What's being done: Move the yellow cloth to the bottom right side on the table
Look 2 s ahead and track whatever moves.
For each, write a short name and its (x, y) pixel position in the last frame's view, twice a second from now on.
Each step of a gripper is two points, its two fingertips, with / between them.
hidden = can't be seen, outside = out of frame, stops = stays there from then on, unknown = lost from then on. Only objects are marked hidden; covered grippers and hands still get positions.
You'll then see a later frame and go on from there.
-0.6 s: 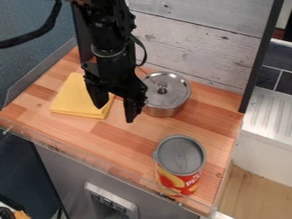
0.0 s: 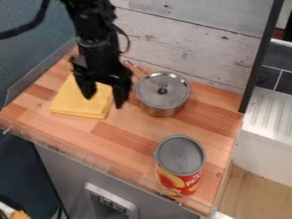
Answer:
yellow cloth: (85, 96) (85, 96) (85, 96) (96, 113) (108, 131)
black robot gripper: (88, 98)/(119, 107) (75, 89)/(104, 95) (73, 90)/(100, 95) (85, 107)/(112, 115) (96, 125)/(124, 135)

